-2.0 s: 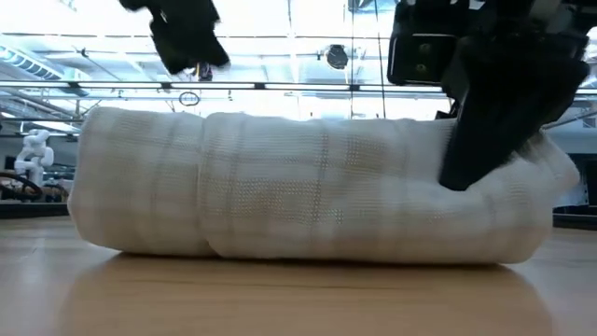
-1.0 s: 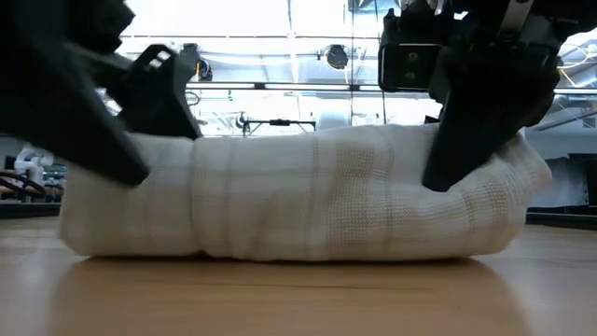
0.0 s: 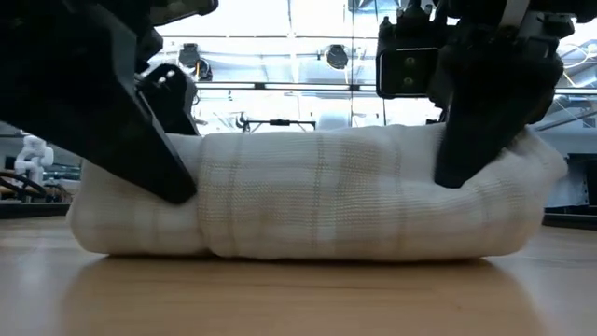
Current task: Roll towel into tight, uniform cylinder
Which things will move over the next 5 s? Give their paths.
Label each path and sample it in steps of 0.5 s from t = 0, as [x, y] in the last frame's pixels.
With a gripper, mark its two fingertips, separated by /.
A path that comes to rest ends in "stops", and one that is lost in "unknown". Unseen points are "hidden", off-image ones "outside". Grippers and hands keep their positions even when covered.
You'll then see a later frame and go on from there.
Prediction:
cream striped towel: [312, 193] [315, 180] [330, 186] [344, 192] [352, 197] [350, 198] [348, 200] [334, 199] [300, 194] [280, 192] [276, 188]
robot's left gripper: [217, 185]/[191, 195] [167, 215]/[159, 211] [208, 208]/[203, 198] [225, 207]/[225, 196] [212, 217]/[212, 207] [212, 218]/[212, 208] [216, 219]/[217, 209] [221, 220]/[222, 204] [186, 134]/[181, 88] [216, 63]/[205, 23] [193, 72]/[167, 43]
robot's right gripper: [444, 188]/[439, 203] [482, 141]/[474, 169] [514, 91]/[481, 169] outside/[480, 94] [543, 118]/[451, 153] [534, 76]/[434, 118] [535, 180]/[448, 184] [479, 257]/[431, 246] [435, 252]/[417, 251] [420, 250]/[411, 258] [424, 230]/[418, 250]

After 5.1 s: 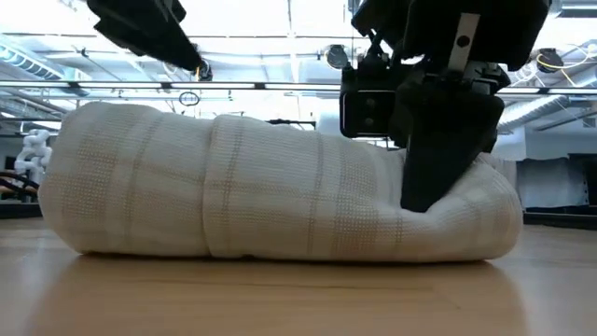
cream striped towel: [276, 188] [277, 194] [278, 199] [281, 200] [284, 200] [288, 200] [299, 198] [305, 198] stops
robot's left gripper: [200, 67]/[168, 31] [237, 103]/[215, 72] [227, 156]/[202, 132] [239, 111]/[197, 20] [228, 158]/[192, 155] [199, 209]/[173, 212] [203, 219]/[199, 219] [208, 222]/[205, 221] [215, 222]/[213, 220] stops
robot's right gripper: [417, 228]/[412, 247] [415, 215]/[411, 237] [421, 210]/[417, 234] [424, 209]/[420, 234] [427, 206]/[424, 231] [420, 203]/[420, 229] [433, 133]/[420, 202] [524, 64]/[447, 125] [500, 148]/[425, 154] [474, 184]/[407, 174] [438, 217]/[391, 210]

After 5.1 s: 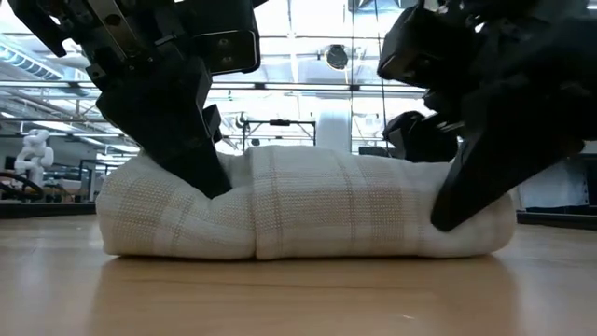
cream striped towel: [305, 203] [298, 198] [296, 194] [303, 193] [309, 195] [314, 197] [322, 195] [322, 194] [321, 195] [314, 191] [308, 190]
robot's left gripper: [215, 224]/[212, 222] [212, 175]/[208, 168] [238, 72]/[234, 33] [277, 118]/[274, 100] [280, 166]/[270, 169] [270, 203]/[271, 198] [280, 211]/[282, 197] [275, 213]/[279, 182] [278, 215]/[281, 190] [265, 179]/[268, 153] [296, 92]/[297, 48]
robot's right gripper: [434, 225]/[391, 218] [415, 231]/[396, 233] [404, 217]/[399, 226] [392, 187]/[390, 202] [407, 200]/[406, 216] [404, 180]/[400, 210] [450, 113]/[422, 160] [445, 105]/[403, 134] [390, 170]/[380, 181] [379, 199]/[375, 203] [376, 197]/[373, 201]

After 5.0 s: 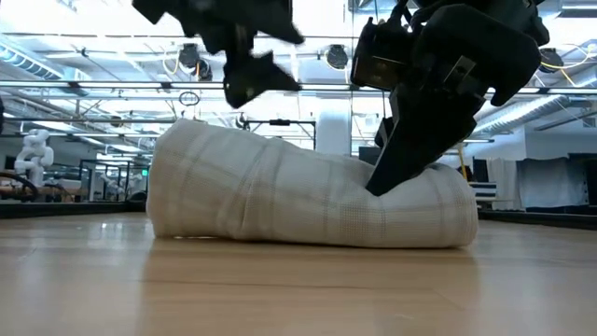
cream striped towel: [308, 190] [306, 193] [298, 201] [297, 199] [293, 199] [287, 200] [285, 203] [282, 205] [277, 203] stops
robot's left gripper: [296, 92]/[297, 48] [291, 161]/[301, 145] [264, 186]/[264, 186] [256, 192]/[257, 191] [259, 187]/[259, 186] [253, 140]/[253, 138] [245, 184]/[245, 183] [222, 162]/[222, 161] [199, 198]/[199, 198] [214, 72]/[213, 70] [219, 25]/[218, 23]
robot's right gripper: [376, 197]/[373, 201] [374, 195]/[370, 199] [372, 194]/[369, 198] [368, 75]/[362, 89] [305, 121]/[305, 122] [293, 189]/[293, 189] [295, 192]/[295, 192] [293, 186]/[293, 186] [299, 178]/[299, 178] [300, 77]/[300, 77] [356, 46]/[356, 46]

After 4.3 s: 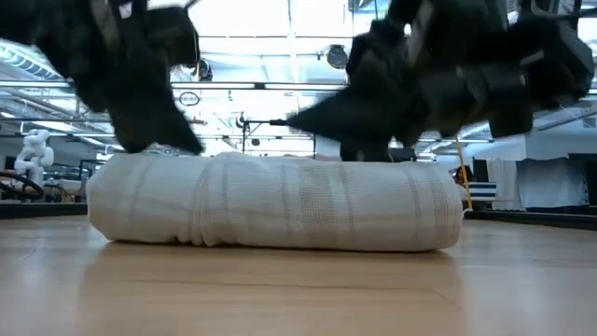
robot's left gripper: [202, 158]/[202, 157] [209, 52]/[209, 50] [219, 78]/[219, 76] [215, 97]/[215, 96] [223, 81]/[222, 81] [231, 94]/[231, 94] [236, 107]/[236, 107] [193, 122]/[193, 122] [185, 123]/[185, 123] [178, 116]/[178, 116] [168, 102]/[168, 102]
robot's right gripper: [290, 126]/[290, 126] [337, 51]/[337, 51] [371, 78]/[371, 78] [393, 104]/[393, 104] [428, 93]/[428, 93] [475, 99]/[475, 99] [484, 102]/[484, 102] [481, 86]/[481, 86] [486, 82]/[486, 82] [493, 64]/[493, 64] [494, 64]/[493, 64]

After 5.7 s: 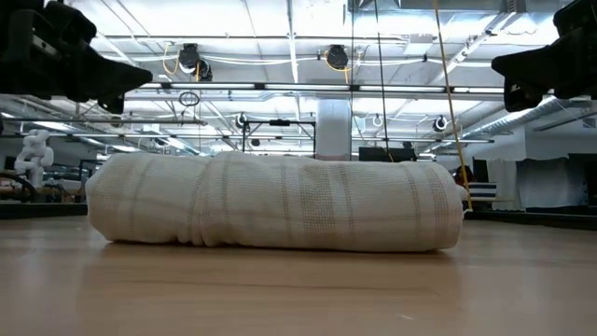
robot's left gripper: [150, 80]/[150, 80] [158, 88]/[158, 88] [161, 96]/[161, 96] [162, 114]/[162, 114] [161, 105]/[161, 105] [159, 91]/[159, 91] [160, 93]/[160, 93] [159, 92]/[159, 92] [155, 87]/[155, 87] stops
robot's right gripper: [493, 64]/[493, 64] [493, 64]/[493, 64] [493, 63]/[493, 63] [494, 57]/[494, 57] [482, 62]/[482, 62] [480, 70]/[480, 70] stops

